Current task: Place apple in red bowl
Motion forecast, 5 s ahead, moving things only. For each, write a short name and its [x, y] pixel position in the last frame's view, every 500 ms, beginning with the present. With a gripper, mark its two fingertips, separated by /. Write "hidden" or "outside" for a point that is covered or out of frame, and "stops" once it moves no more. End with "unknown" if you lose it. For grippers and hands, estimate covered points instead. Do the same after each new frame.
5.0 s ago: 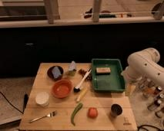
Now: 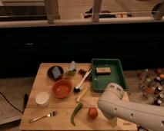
robot's right gripper: [114, 126]/[101, 106] [111, 127]/[98, 108] [110, 128]/[95, 109] [105, 127]/[91, 109] [105, 125]/[91, 108] [103, 123]/[90, 107] [101, 121]/[88, 106] [97, 116]/[92, 110] [95, 113]/[94, 112] [95, 112]/[94, 111] [94, 111]/[93, 110]

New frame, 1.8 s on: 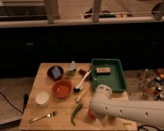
red apple: [93, 113] [93, 113] [93, 113] [93, 113] [93, 112] [93, 111] [93, 110] [91, 109] [90, 108] [88, 107] [86, 106]
robot's right gripper: [104, 126]/[90, 109] [104, 123]/[90, 107] [102, 122]/[88, 106] [98, 118]/[90, 108] [95, 113]/[94, 112] [95, 113]/[95, 112] [95, 111]/[94, 110] [90, 109]/[89, 108] [85, 106]/[84, 105] [82, 104]/[79, 102] [80, 104]/[76, 101]

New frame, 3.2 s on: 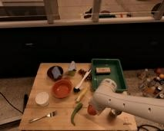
red apple: [93, 110] [91, 109] [89, 108] [87, 106] [86, 105] [84, 104] [82, 103] [80, 102] [79, 101] [77, 99] [76, 99]
robot's right gripper: [94, 111]/[93, 110] [89, 108]/[88, 107] [84, 106]/[82, 104] [83, 105]/[78, 100] [77, 101]/[76, 100] [75, 99]/[74, 98] [76, 100]/[73, 98] [80, 102]/[71, 96] [82, 102]/[72, 95] [82, 101]/[73, 96] [77, 99]/[76, 98]

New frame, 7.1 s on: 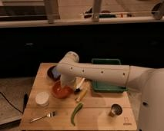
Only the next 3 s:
red apple: [67, 90] [63, 87] [61, 84] [59, 82] [59, 82] [62, 87] [63, 90]
robot's right gripper: [68, 90]/[66, 90] [64, 87]/[62, 87] [62, 84]/[60, 84] [65, 83]/[54, 81] [68, 82]/[50, 80] stops

